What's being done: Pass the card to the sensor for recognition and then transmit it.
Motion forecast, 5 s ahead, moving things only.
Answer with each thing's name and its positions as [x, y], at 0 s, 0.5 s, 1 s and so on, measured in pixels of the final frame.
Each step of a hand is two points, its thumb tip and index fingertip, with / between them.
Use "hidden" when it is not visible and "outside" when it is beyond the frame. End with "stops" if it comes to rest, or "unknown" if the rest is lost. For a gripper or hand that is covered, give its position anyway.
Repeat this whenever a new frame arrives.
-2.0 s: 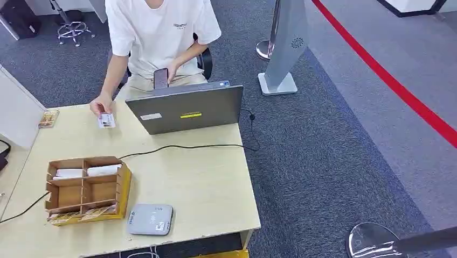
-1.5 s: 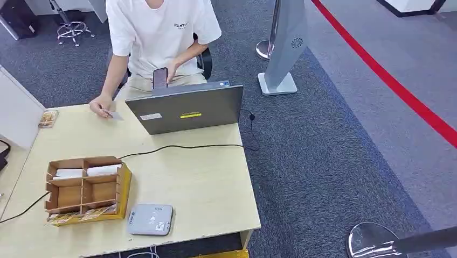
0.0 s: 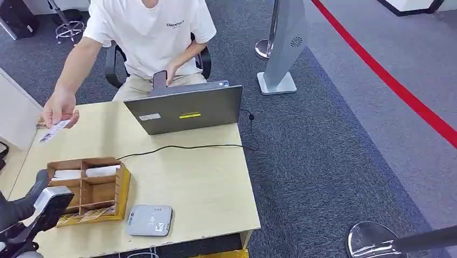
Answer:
white ID card: [56, 130] [73, 153] [71, 142] [87, 146] [136, 166] [142, 186] [147, 197] [147, 210] [146, 220] [145, 215] [141, 183]
robot hand: [44, 172]/[6, 171] [72, 163]/[53, 120] [70, 145]/[68, 134] [88, 151]/[89, 140] [132, 171]/[136, 160] [139, 189]/[145, 178] [145, 199]/[151, 189] [146, 212]/[153, 202] [145, 224]/[152, 216] [143, 219]/[149, 212] [137, 186]/[141, 176]
human hand on the left: [56, 123]/[49, 127] [70, 144]/[63, 147] [71, 138]/[65, 140] [100, 121]/[96, 123] stops
human hand on the right: [168, 85]/[159, 86] [173, 86]/[164, 88] [170, 86]/[161, 88] [169, 83]/[160, 85] [171, 81]/[161, 84] [170, 80]/[160, 83] [163, 79]/[154, 83] stops

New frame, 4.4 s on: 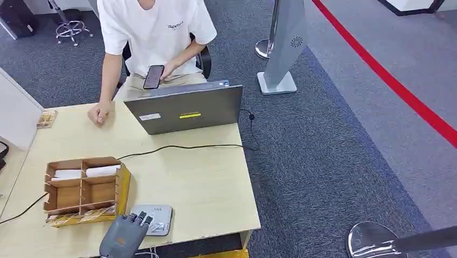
white ID card: [146, 222] [142, 190] [116, 144] [85, 123] [80, 126] [92, 136] [101, 124] [104, 121] [105, 120] stops
robot hand: [144, 226]/[150, 219] [138, 193]/[143, 183] [112, 147]/[114, 135] [82, 127]/[82, 113] [76, 132]/[76, 110] [86, 142]/[88, 106] [114, 169]/[123, 130] [122, 212]/[128, 172] [117, 243]/[120, 200] [109, 251]/[112, 207] [104, 246]/[106, 204]
human hand on the left: [101, 122]/[97, 125] [102, 123]/[98, 125] [104, 108]/[78, 111] [96, 109]/[68, 112] [92, 121]/[71, 122] [100, 129]/[88, 130] [110, 117]/[96, 122] [118, 108]/[105, 120] [121, 105]/[110, 120] stops

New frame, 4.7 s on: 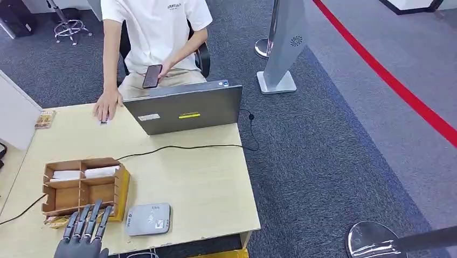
clear yellow snack packet: [98, 212] [98, 212] [98, 212] [98, 212] [98, 212] [98, 212] [98, 213] [98, 214] [98, 215] [95, 206] [76, 157]
robot hand: [106, 250]/[110, 207] [102, 243]/[104, 203] [97, 237]/[97, 198] [100, 231]/[100, 193] [102, 227]/[100, 190] [96, 227]/[92, 190] [94, 226]/[91, 199] [93, 223]/[93, 212] [96, 221]/[97, 210] [94, 211]/[95, 199] [72, 165]/[72, 154]
human hand on the left: [121, 105]/[111, 119] [121, 105]/[111, 119] [121, 106]/[111, 119] [121, 106]/[111, 119] [121, 106]/[111, 119] [121, 106]/[111, 119] [121, 106]/[111, 119] [117, 109]/[106, 121] [105, 118]/[92, 128] [91, 121]/[80, 132] [70, 106]/[72, 130]

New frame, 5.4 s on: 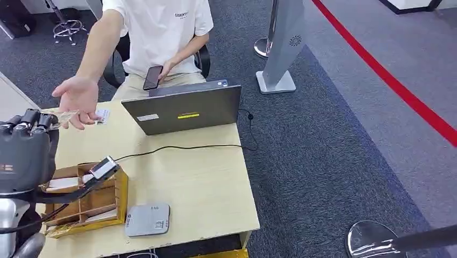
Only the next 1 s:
clear yellow snack packet: [61, 118] [89, 116] [117, 114]
robot hand: [54, 129]/[53, 118] [37, 148]/[31, 134] [20, 167]/[9, 149]
human hand on the left: [54, 94]/[66, 128] [85, 99]/[89, 121] [115, 105]/[113, 115]

